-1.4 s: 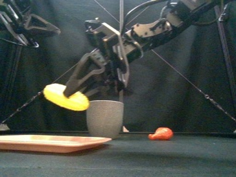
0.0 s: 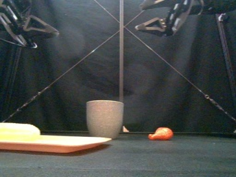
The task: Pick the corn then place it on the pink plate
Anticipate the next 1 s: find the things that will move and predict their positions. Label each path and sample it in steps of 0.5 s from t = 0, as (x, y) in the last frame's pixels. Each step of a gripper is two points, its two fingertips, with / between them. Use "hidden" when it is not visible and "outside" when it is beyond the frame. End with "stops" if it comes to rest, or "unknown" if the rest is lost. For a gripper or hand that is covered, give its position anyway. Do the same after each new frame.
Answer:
yellow corn cob: (17, 132) (11, 132) (9, 132)
right gripper: (140, 7)/(136, 28) (175, 2)/(165, 21) (190, 1)/(178, 20)

